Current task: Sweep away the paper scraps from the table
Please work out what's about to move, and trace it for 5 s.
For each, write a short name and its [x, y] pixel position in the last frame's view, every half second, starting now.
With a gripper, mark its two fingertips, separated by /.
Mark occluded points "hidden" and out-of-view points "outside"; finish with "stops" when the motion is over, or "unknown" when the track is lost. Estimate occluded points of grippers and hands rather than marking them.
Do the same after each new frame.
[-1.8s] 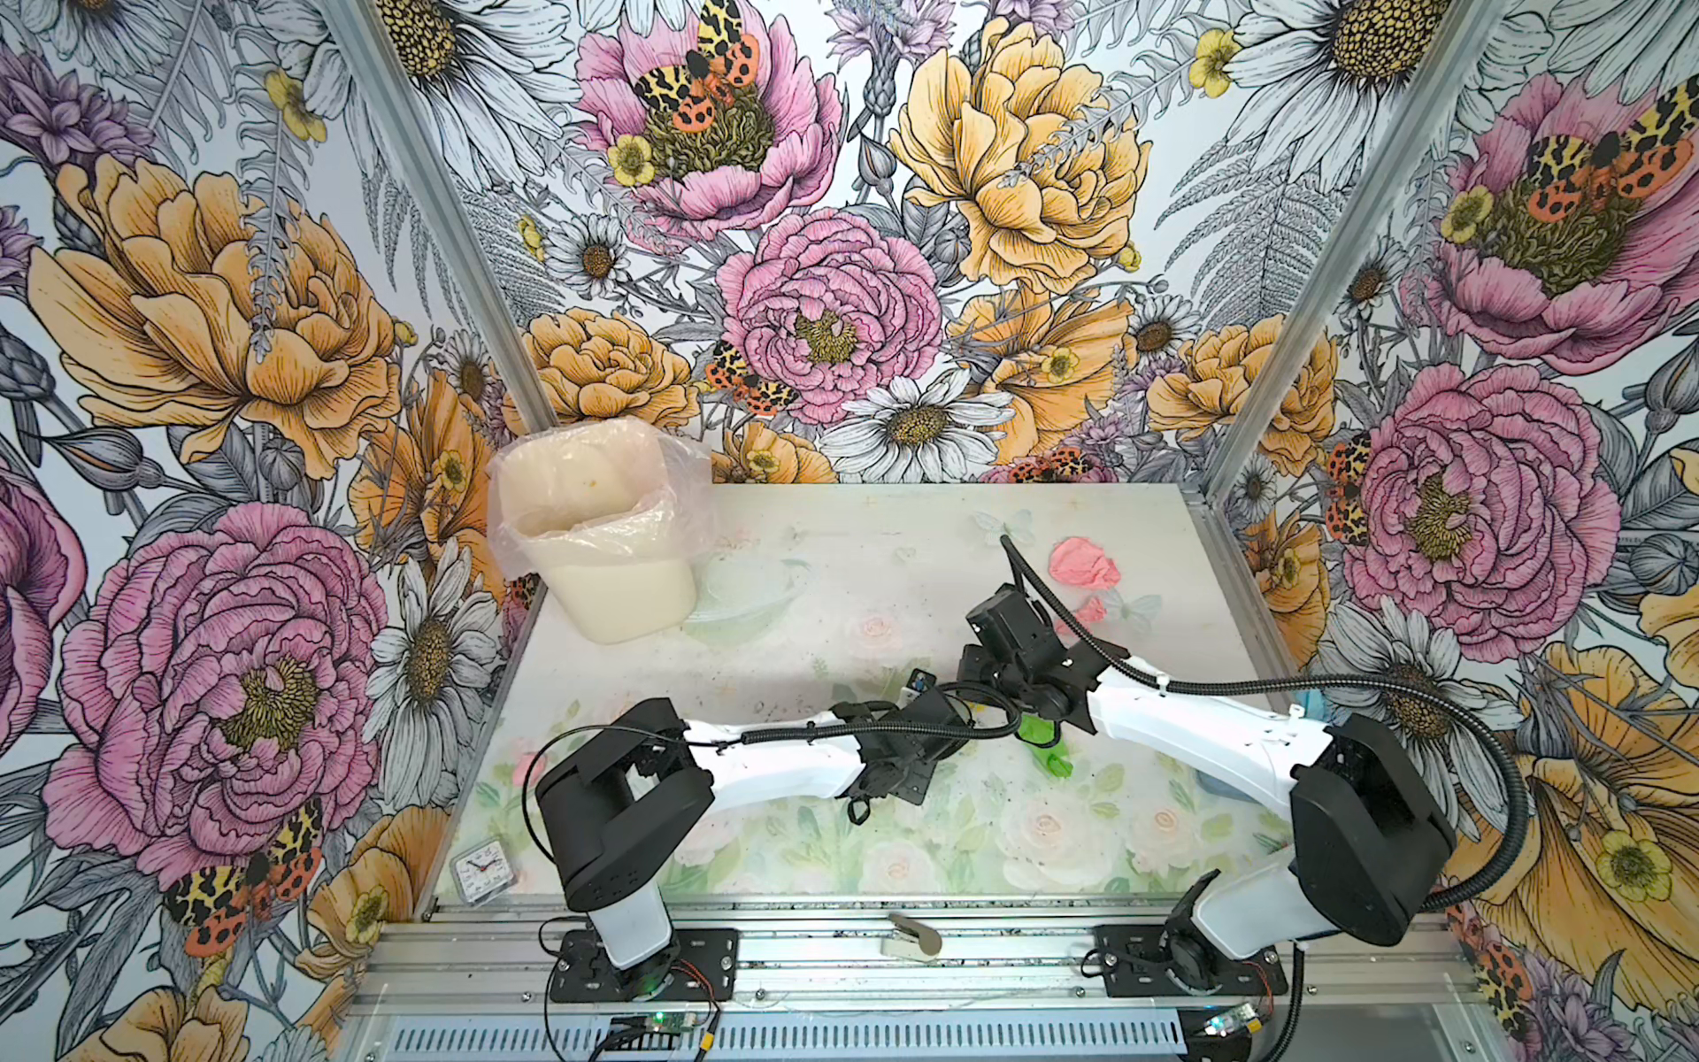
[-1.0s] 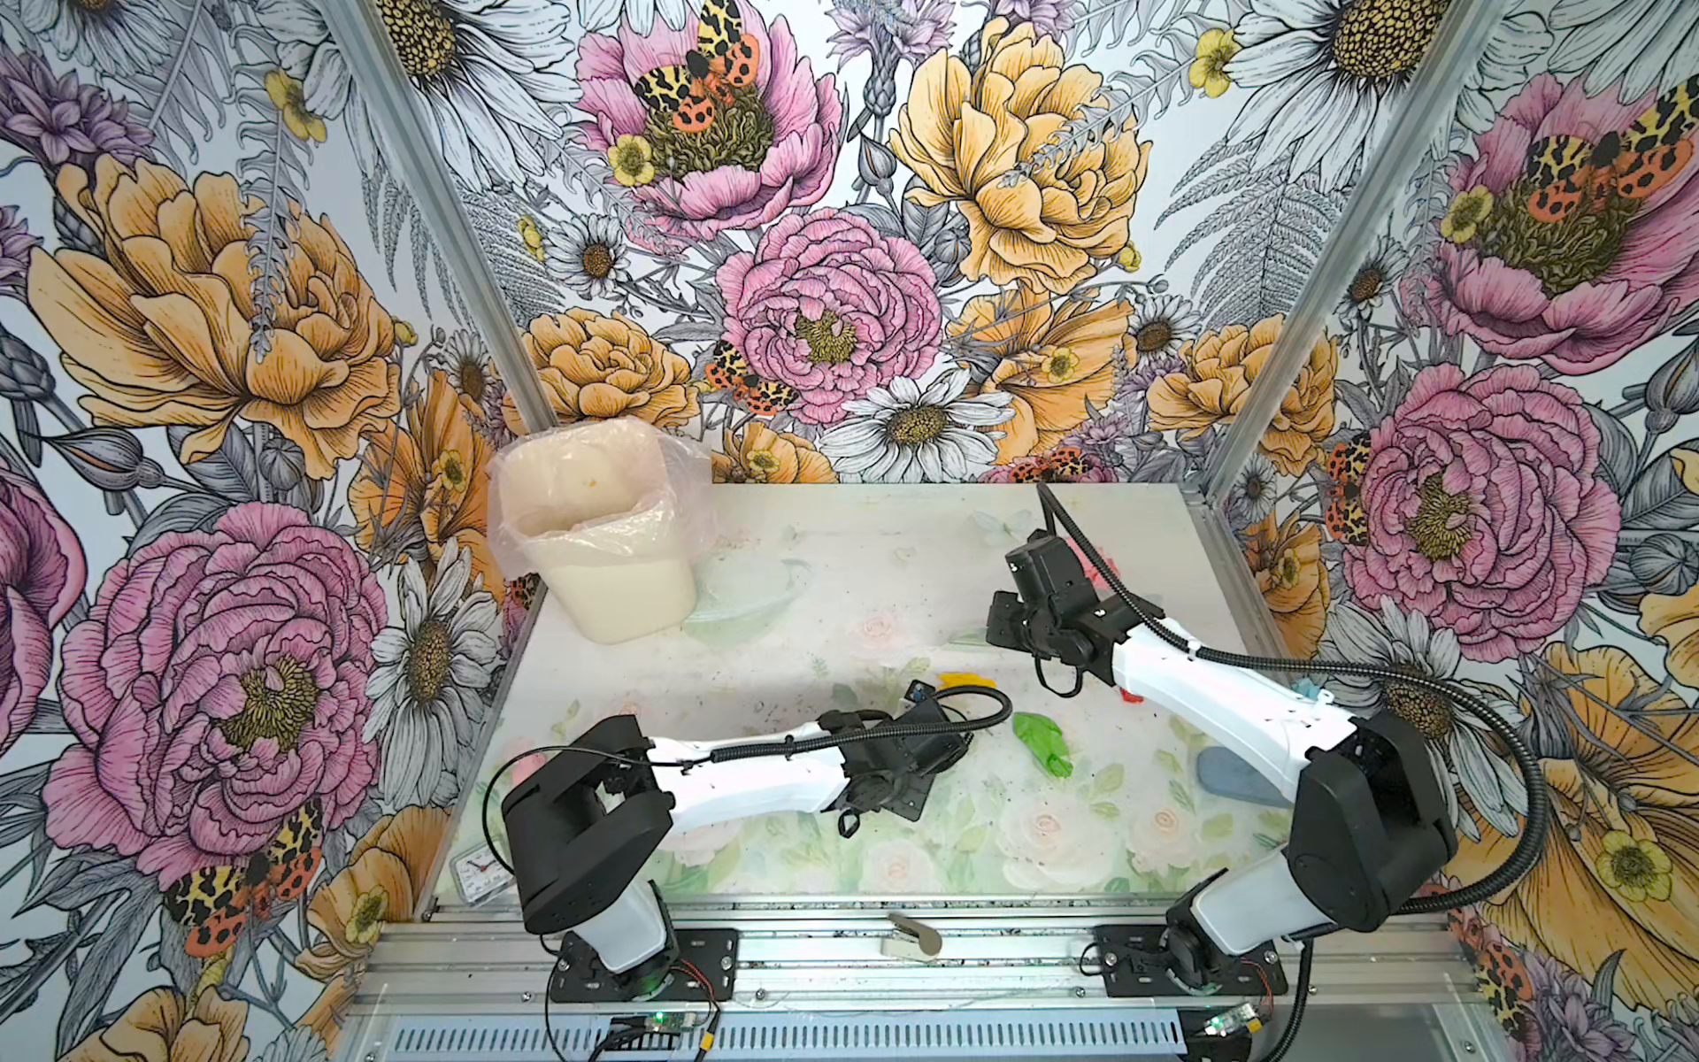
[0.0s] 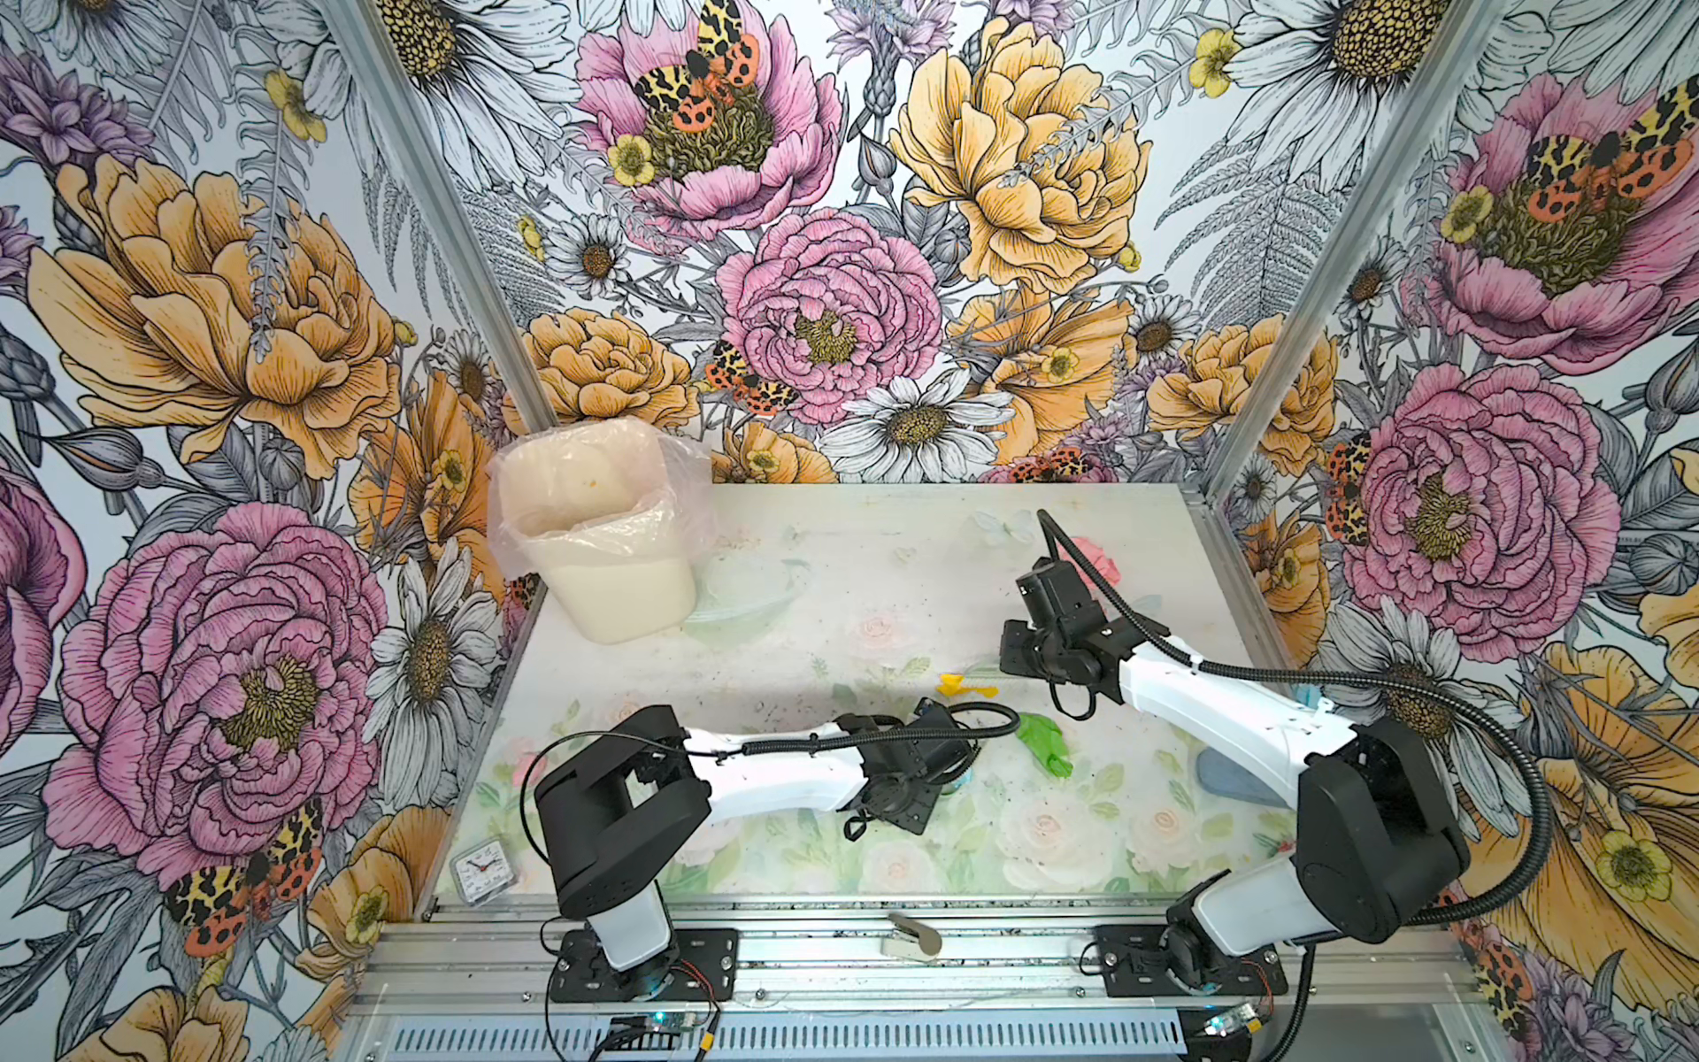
pale green dustpan: [945, 738] [945, 738] [945, 738] [945, 738] [945, 738] [945, 738] [945, 738] [945, 738] [935, 713] [923, 684] [866, 617]
pale green hand brush: [995, 674] [987, 684] [985, 652] [976, 667] [984, 694] [986, 702] [969, 694] [973, 704] [992, 671] [1013, 630] [1018, 617]
yellow paper scrap: [964, 685] [942, 692] [940, 691] [940, 690] hidden hidden hidden hidden hidden [940, 664] [878, 611]
light blue paper scrap: [961, 770] [961, 770] [961, 770] [961, 770] [960, 771] [955, 773] [953, 775] [953, 775] [953, 746] [953, 712] [898, 644]
robot's left gripper: [899, 798]/[911, 804] [900, 797]/[912, 803] [900, 797]/[912, 803] [899, 798]/[911, 803] [898, 797]/[909, 803] [898, 796]/[910, 802] [898, 796]/[910, 802] [898, 797]/[910, 803] [898, 790]/[910, 795] [899, 748]/[912, 753] [856, 685]/[869, 688]
robot's right gripper: [1008, 650]/[1020, 652] [990, 672]/[1002, 672] [1000, 620]/[1012, 620] [986, 644]/[998, 643] [986, 673]/[998, 671] [997, 664]/[1009, 661] [960, 657]/[972, 654] [961, 676]/[972, 674] [996, 613]/[1008, 613] [1030, 590]/[1042, 591] [1035, 585]/[1047, 586]

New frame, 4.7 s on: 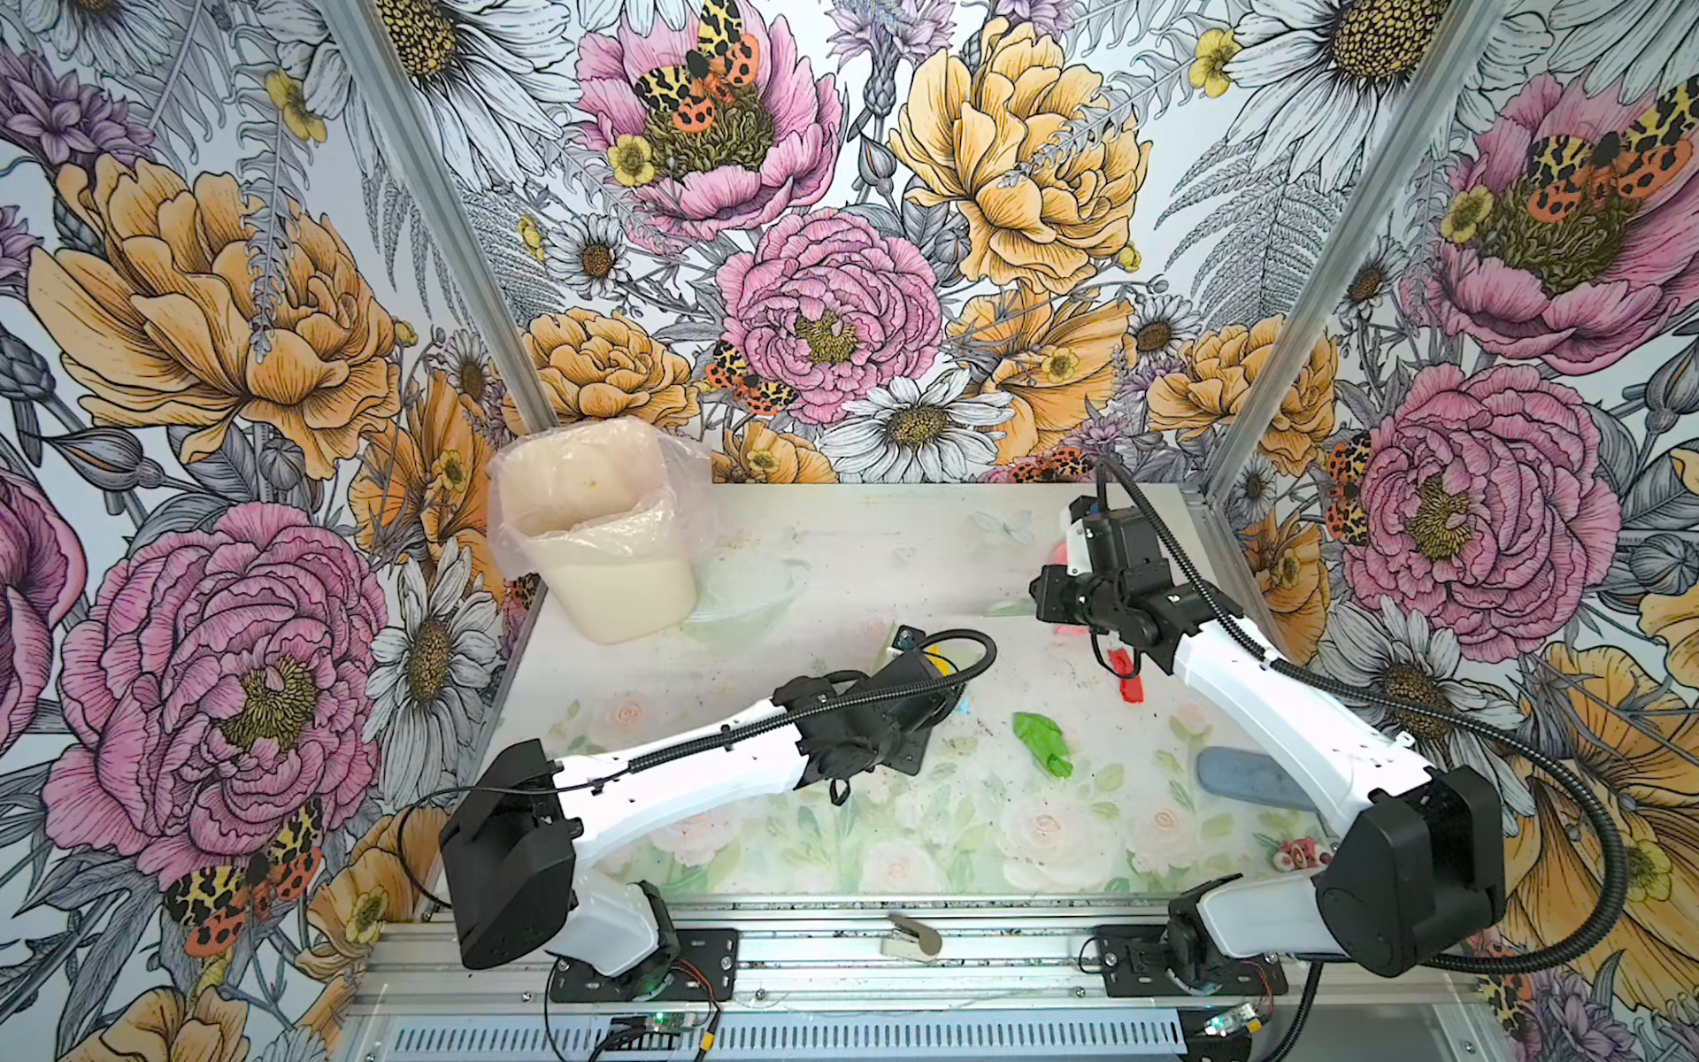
pale green dustpan: [918, 674] [840, 587] [762, 501] [674, 447] [637, 447] [619, 452] [611, 451] [608, 446] [610, 440] [609, 433] [602, 427]
yellow paper scrap: [940, 664] [847, 584] [754, 504] [657, 452] [631, 454] [616, 457] hidden hidden hidden hidden hidden
light blue paper scrap: [953, 701] [871, 615] [789, 530] [698, 468] [658, 463] [634, 467] [616, 464] [600, 459] hidden hidden hidden
robot's left gripper: [895, 723]/[909, 728] [831, 656]/[845, 659] [745, 567]/[760, 567] [658, 510]/[672, 507] [641, 507]/[654, 502] [624, 507]/[634, 499] [622, 498]/[629, 489] [620, 494]/[624, 484] [622, 480]/[625, 470] stops

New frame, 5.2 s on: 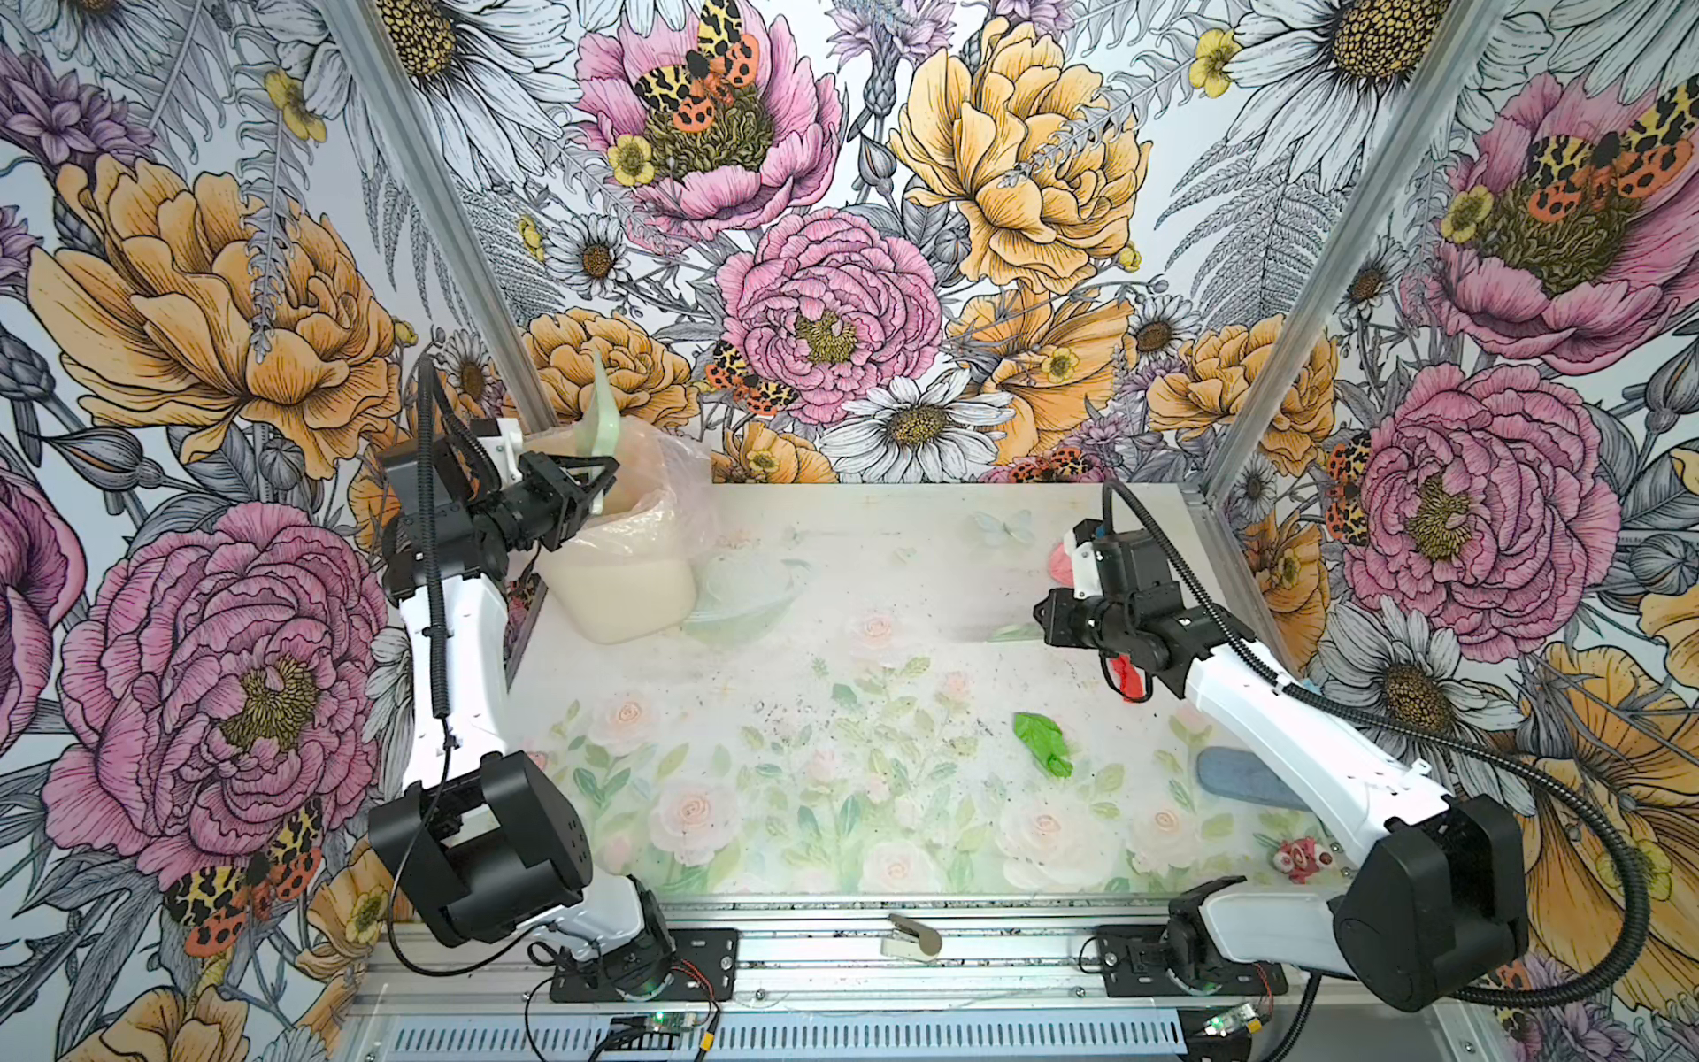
pale green dustpan: [597, 425] [603, 432] [671, 459] [782, 497] [851, 549] [871, 589] [878, 617] [886, 645] [899, 663] [916, 674] [919, 678]
pale green hand brush: [1014, 632] [1014, 632] [1027, 630] [1048, 628] [1060, 706] [1064, 755] [1067, 693] [1064, 622] [1094, 594] [1147, 592] [1127, 632]
green paper scrap: [1043, 743] [1043, 743] [1043, 743] [1043, 743] [1042, 740] [1039, 733] [1012, 689] [1006, 669] stops
robot's left gripper: [614, 474]/[617, 465] [619, 489]/[622, 479] [667, 485]/[676, 479] [773, 544]/[785, 543] [837, 613]/[849, 614] [844, 636]/[856, 638] [847, 663]/[859, 665] [853, 682]/[865, 683] [876, 719]/[888, 722] [886, 717]/[898, 721] [889, 720]/[901, 724]
robot's right gripper: [1039, 611]/[1051, 612] [1039, 611]/[1051, 612] [1051, 605]/[1063, 606] [1088, 584]/[1101, 586] [1069, 681]/[1082, 683] [1079, 724]/[1092, 726] [1072, 659]/[1085, 661] [1060, 590]/[1072, 592] [1129, 506]/[1142, 511] [1173, 570]/[1186, 575] [1174, 627]/[1187, 631]

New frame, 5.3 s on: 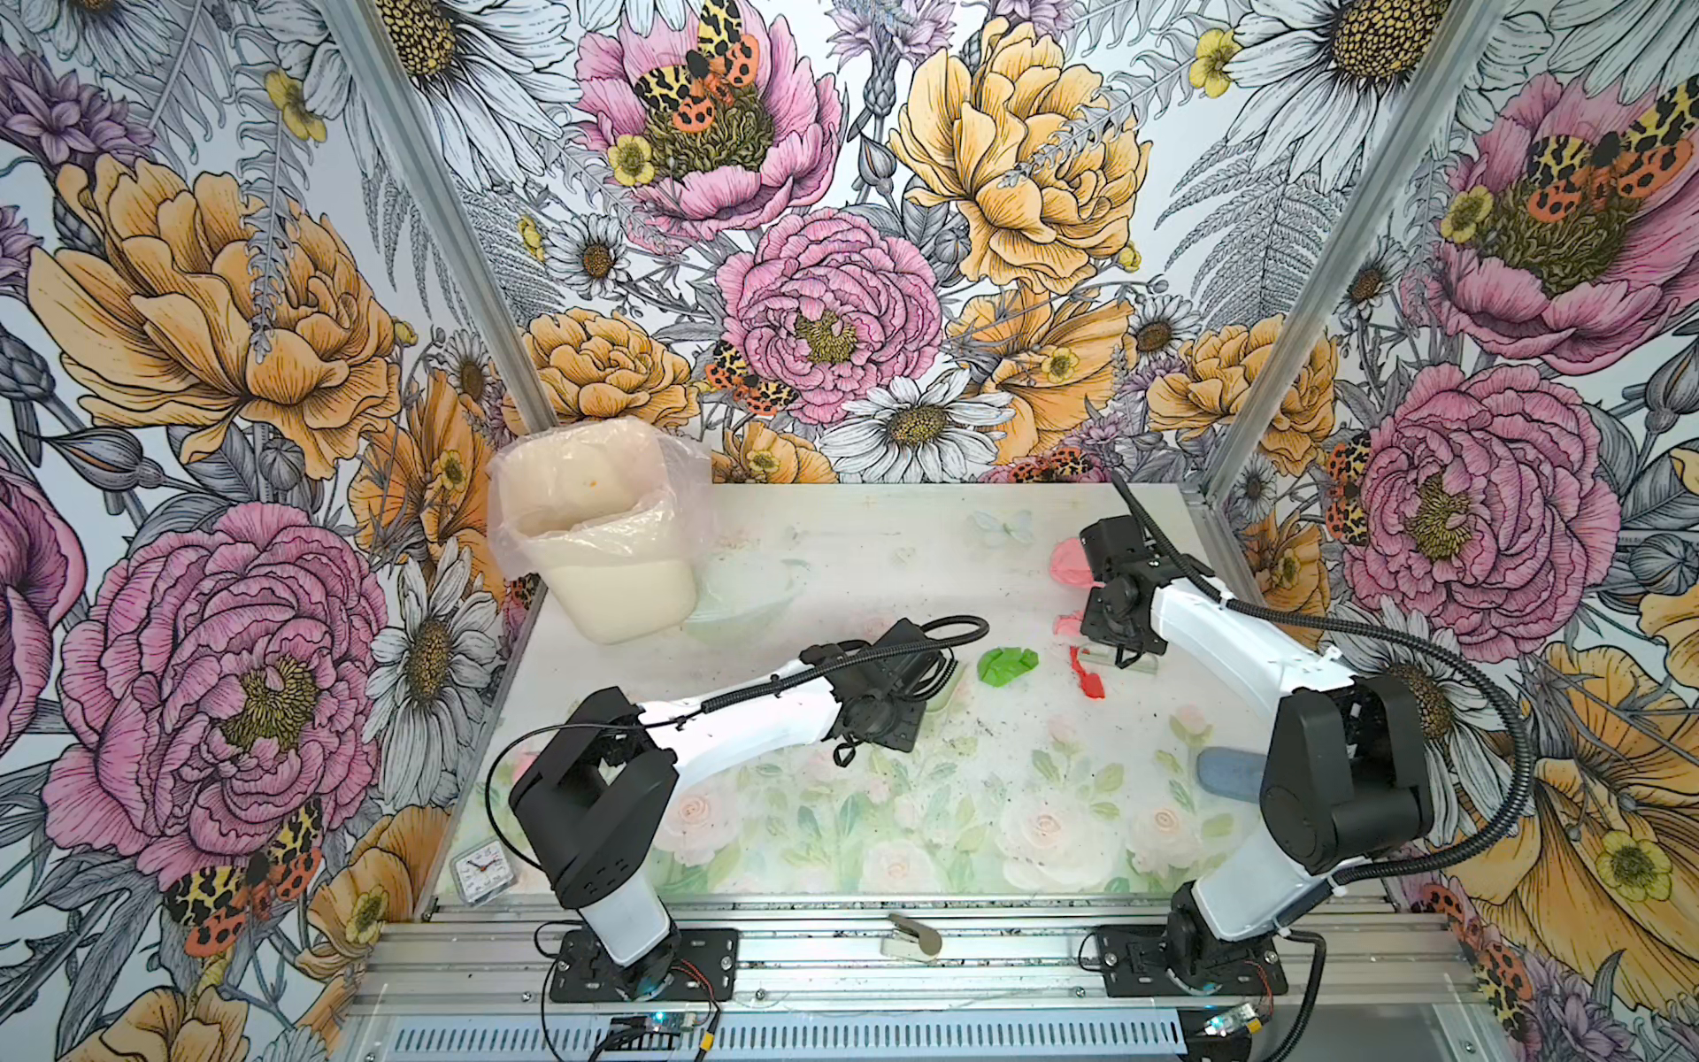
pale green dustpan: [921, 680] [924, 688] [937, 706] [956, 714] [958, 716] [959, 718] [961, 720] [961, 720] [944, 707] stops
pale green hand brush: [1115, 656] [1080, 616] [1080, 589] [1035, 613] [1026, 598] [1019, 600] [1014, 613] [1001, 656] [988, 668] stops
green paper scrap: [1006, 664] [998, 664] [995, 664] [988, 669] [959, 677] [948, 680] [948, 680] hidden hidden hidden hidden
red paper scrap: [1086, 672] [1030, 658] [1030, 658] [1019, 664] [985, 668] [972, 669] [972, 669] [953, 672] hidden hidden hidden
pink paper scrap: [1078, 619] [1078, 619] [1078, 619] [1035, 637] [1013, 641] [1003, 644] [1003, 645] [985, 664] [974, 683] [966, 693] [961, 698]
robot's left gripper: [890, 722]/[902, 726] [887, 737]/[899, 741] [898, 752]/[909, 758] [913, 768]/[924, 774] [915, 771]/[926, 778] [916, 773]/[928, 780] [917, 775]/[928, 782] [920, 774]/[931, 781] [913, 759]/[924, 764] stops
robot's right gripper: [1118, 631]/[1131, 634] [1092, 592]/[1104, 596] [1095, 567]/[1106, 570] [1049, 590]/[1061, 594] [1036, 582]/[1047, 586] [1055, 555]/[1067, 559] [1029, 592]/[1041, 595] [1010, 631]/[1022, 635] [990, 646]/[1002, 650] stops

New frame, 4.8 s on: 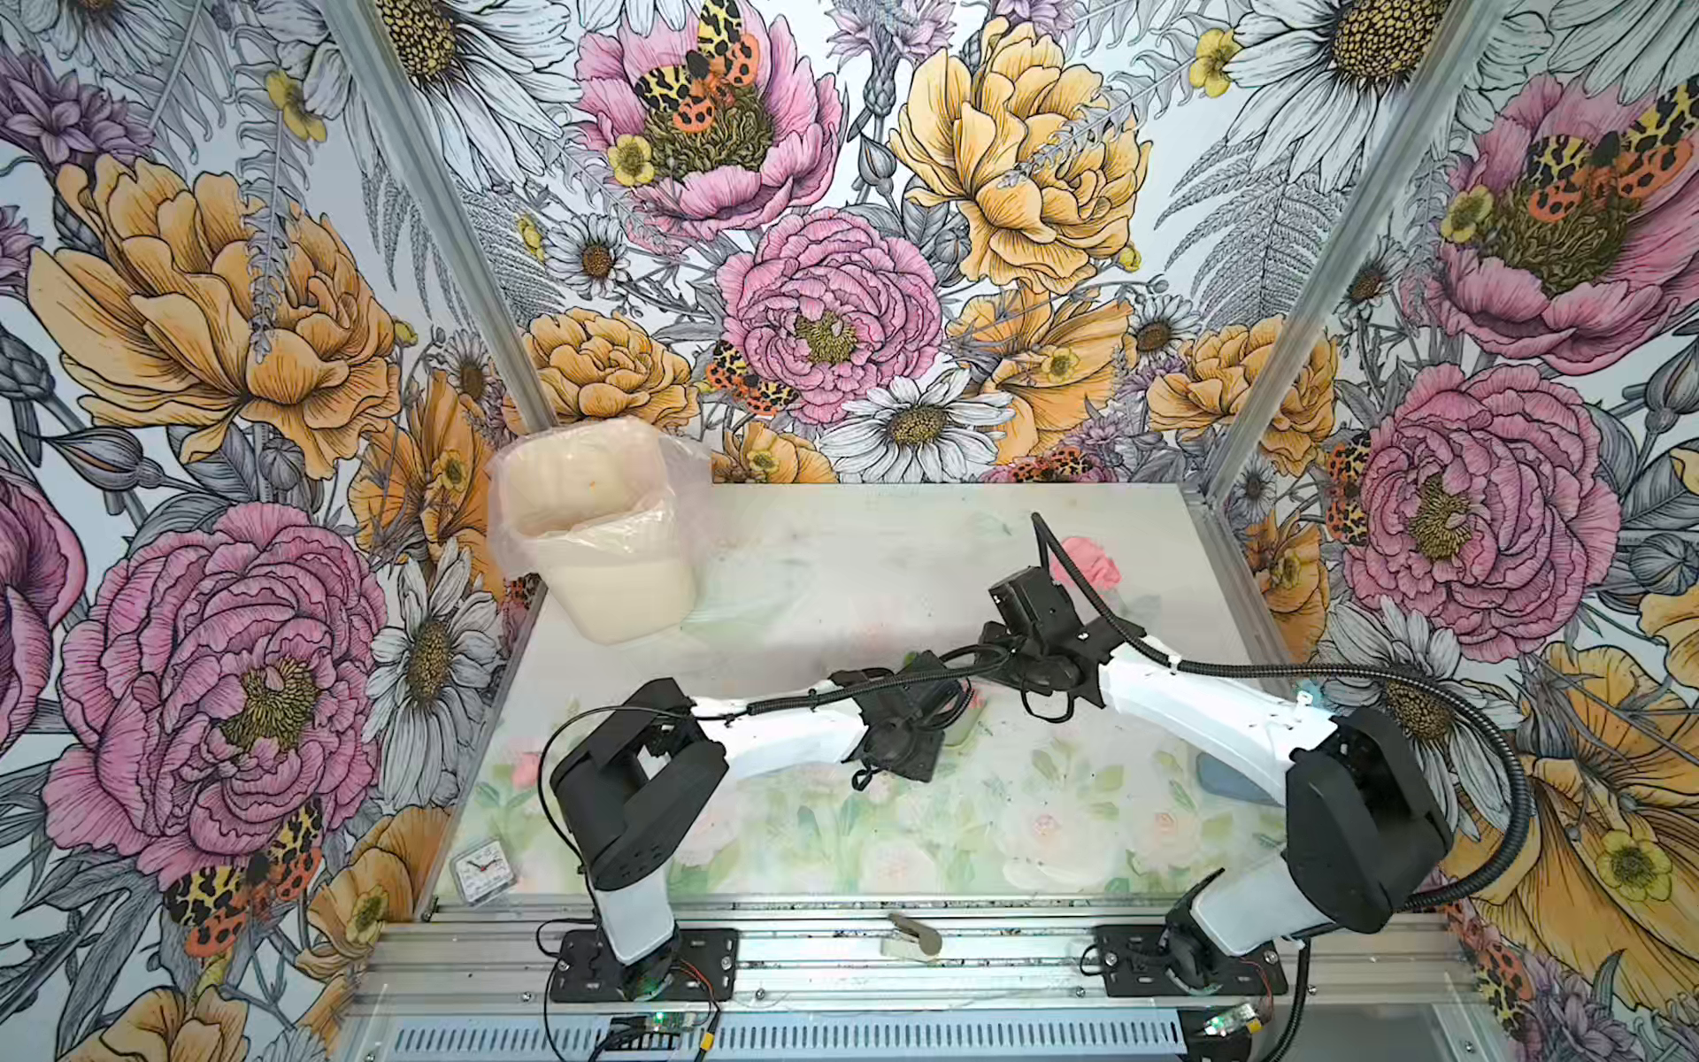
pale green hand brush: [982, 674] [988, 659] [950, 608] [940, 635] [950, 656] [955, 636] [977, 589] [972, 600] [945, 624] [946, 632] [947, 640]
robot's right gripper: [982, 658]/[994, 662] [1006, 632]/[1017, 636] [969, 588]/[979, 590] [958, 616]/[968, 617] [966, 637]/[976, 637] [970, 603]/[980, 603] [994, 572]/[1004, 574] [993, 578]/[1004, 580] [965, 601]/[975, 602] [955, 631]/[965, 631] [964, 634]/[974, 635]

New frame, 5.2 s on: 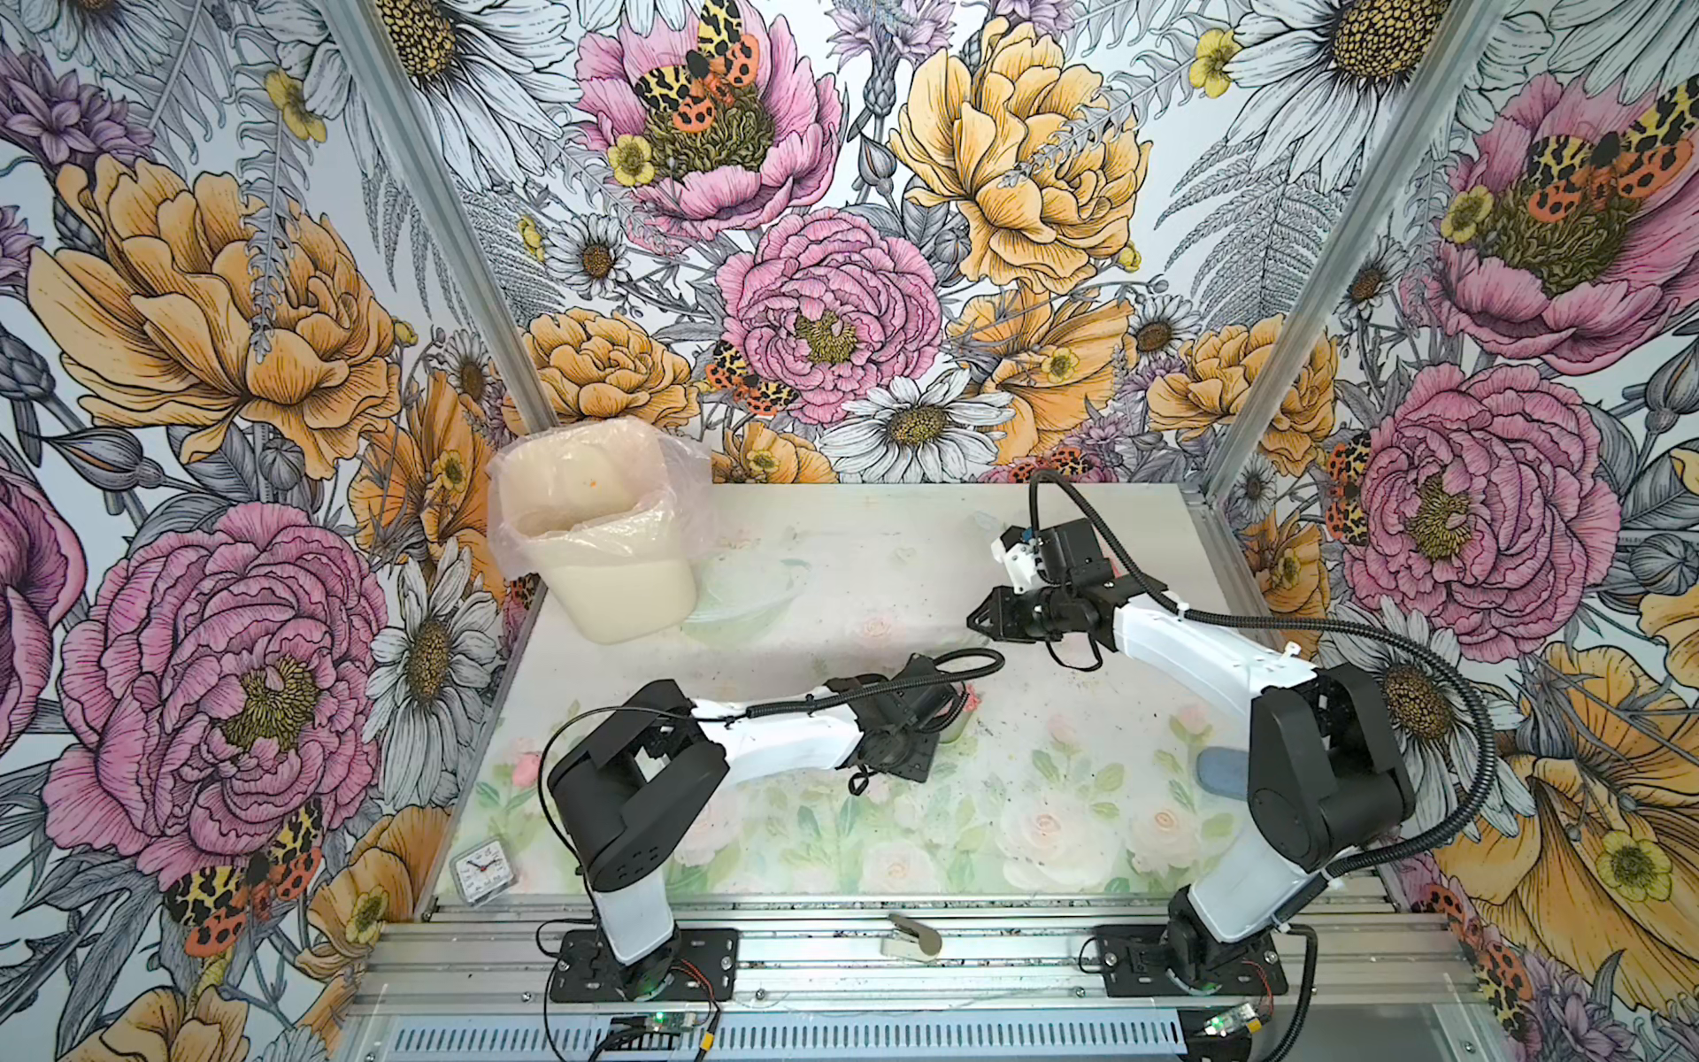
pale green dustpan: [937, 706] [936, 702] [933, 688] [929, 661] [902, 616] [843, 558] [775, 524] [707, 489] [643, 459] [625, 450] [613, 442]
pale green hand brush: [948, 643] [975, 600] [1017, 589] [1044, 587] stops
green paper scrap: hidden hidden hidden hidden hidden hidden hidden hidden [623, 464] [604, 456] [588, 460]
red paper scrap: hidden hidden [937, 664] [937, 648] [910, 607] [843, 554] [774, 525] [705, 497] [638, 466] [612, 458] [596, 457]
pink paper scrap: [964, 704] [964, 697] [962, 679] [958, 649] [928, 603] [864, 547] [795, 511] [726, 475] [662, 443] [638, 434] [614, 428]
robot's left gripper: [904, 752]/[916, 756] [904, 750]/[915, 754] [904, 733]/[916, 737] [897, 714]/[910, 719] [880, 667]/[894, 671] [816, 611]/[830, 613] [763, 569]/[778, 571] [678, 533]/[693, 532] [640, 516]/[653, 511] [633, 502]/[643, 495] [630, 492]/[637, 484]
robot's right gripper: [972, 621]/[981, 621] [984, 584]/[994, 586] [1046, 568]/[1055, 572] [1068, 565]/[1078, 570] stops

